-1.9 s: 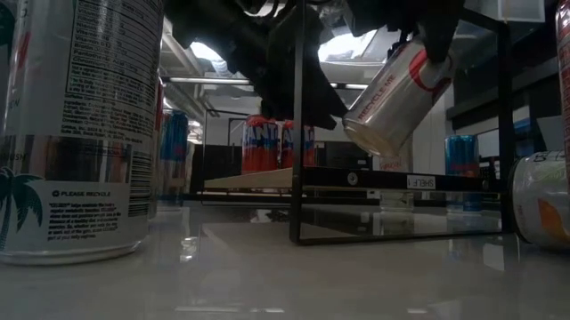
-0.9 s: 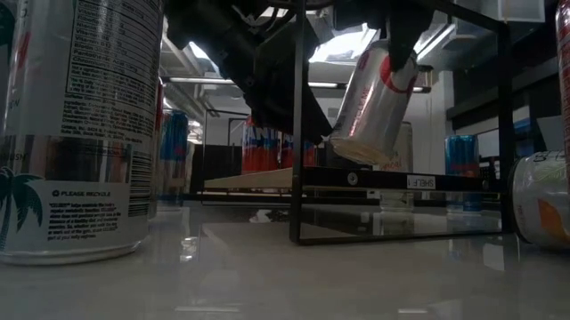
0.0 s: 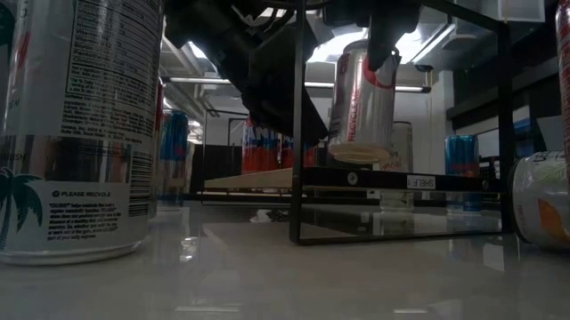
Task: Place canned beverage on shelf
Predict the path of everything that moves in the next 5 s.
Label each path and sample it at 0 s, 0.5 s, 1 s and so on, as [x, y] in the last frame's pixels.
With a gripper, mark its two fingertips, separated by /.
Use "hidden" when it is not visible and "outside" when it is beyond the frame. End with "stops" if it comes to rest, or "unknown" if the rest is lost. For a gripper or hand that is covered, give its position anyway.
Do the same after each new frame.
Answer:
silver Diet Coke can: [364, 101] [362, 101] [359, 105] [360, 118] stops
robot's left gripper: [317, 144]/[325, 137] [308, 150]/[316, 146] [282, 112]/[287, 106] [251, 70]/[252, 59] [244, 62]/[244, 51] stops
robot's right gripper: [372, 66]/[367, 97] [373, 66]/[368, 96] [369, 73]/[365, 100] [368, 87]/[364, 112] [368, 86]/[364, 111] [367, 84]/[363, 114] [371, 58]/[360, 93] [404, 45]/[347, 66] [393, 52]/[326, 58] [396, 87]/[330, 92] [395, 89]/[331, 97]

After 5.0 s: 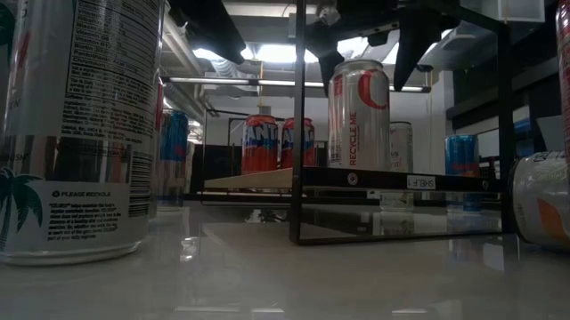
silver Diet Coke can: [359, 120] [359, 120] [359, 120] [357, 120] [353, 121] [337, 125] [330, 133] [318, 135] [315, 136] [316, 137] [321, 141]
robot's left gripper: [245, 62]/[245, 50] [245, 62]/[245, 50] [244, 62]/[244, 50] [222, 47]/[219, 33] [213, 49]/[210, 35] [212, 48]/[209, 35] [214, 50]/[212, 37] [215, 52]/[214, 41] stops
robot's right gripper: [395, 89]/[331, 97] [390, 88]/[327, 96] [390, 95]/[327, 102] [385, 97]/[325, 102] [378, 97]/[330, 102] [358, 105]/[324, 107] [339, 116]/[329, 123] [315, 118]/[320, 126] [316, 121]/[321, 126] [315, 120]/[320, 126] [312, 119]/[318, 125]

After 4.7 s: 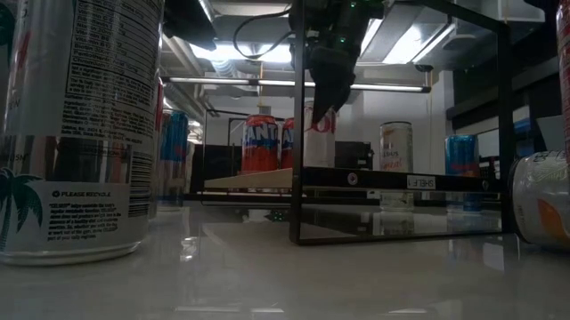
robot's left gripper: [217, 51]/[216, 39] [217, 51]/[216, 39] [217, 51]/[216, 39] [217, 51]/[216, 38] [217, 50]/[217, 37] [218, 52]/[217, 16] outside outside [158, 67]/outside [151, 90]/[94, 20] [147, 89]/[88, 15]
robot's right gripper: [315, 120]/[321, 126] [307, 117]/[314, 124] [317, 85]/[322, 96] [368, 57]/[367, 70] [405, 34]/[395, 55] [403, 22]/[392, 48] stops

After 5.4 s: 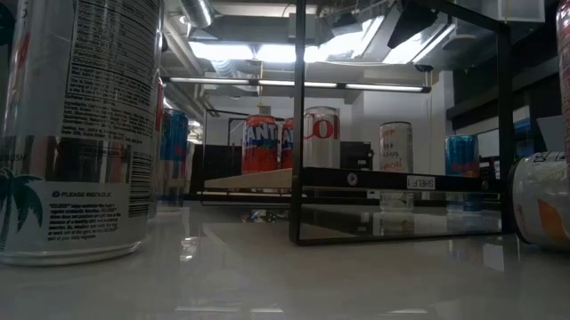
silver Diet Coke can: [127, 146] [127, 146] [127, 145] [131, 141] [149, 122] [190, 94] [221, 102] [248, 112] [252, 126] stops
robot's left gripper: [146, 89]/[95, 16] [136, 108]/[81, 39] [137, 126]/[91, 79] [137, 122]/[102, 86] [160, 105]/[142, 65] [196, 85]/[192, 46] [242, 87]/[247, 56] [246, 110]/[253, 89] [249, 116]/[257, 96] [251, 121]/[261, 100] [250, 122]/[261, 103]
robot's right gripper: [403, 22]/[391, 47] [403, 22]/[391, 48] [403, 22]/[391, 48] [403, 22]/[391, 48] [403, 22]/[391, 48] [402, 22]/[390, 47] [395, 15]/[385, 43] [393, 14]/[382, 41] stops

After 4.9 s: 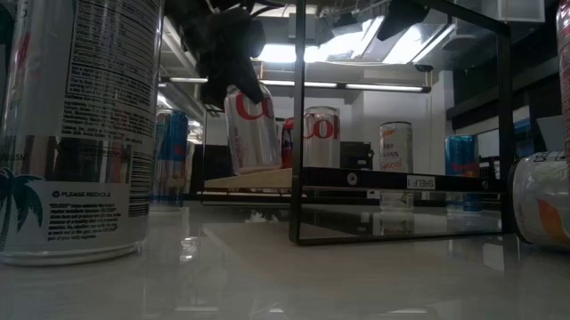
robot's left gripper: [251, 122]/[260, 101] [250, 122]/[261, 105] [250, 122]/[261, 105] [250, 123]/[262, 105] [248, 123]/[265, 107] [257, 98]/[275, 74] [252, 101]/[274, 79] [247, 97]/[270, 80] [248, 108]/[273, 96] [248, 103]/[275, 90] [237, 113]/[264, 103]

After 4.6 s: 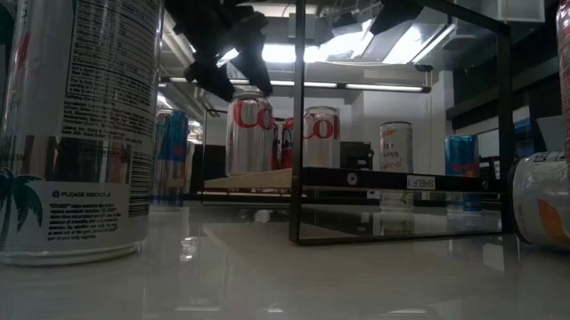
silver Diet Coke can: [249, 134] [244, 135] [246, 134] [260, 128] stops
robot's left gripper: [242, 107]/[269, 95] [237, 115]/[263, 104] [243, 115]/[260, 106] [270, 101]/[271, 85] [270, 100]/[262, 86] [270, 101]/[262, 85] [271, 103]/[263, 85] [270, 105]/[273, 78] [269, 101]/[272, 81] [264, 102]/[269, 88] [263, 103]/[268, 89]

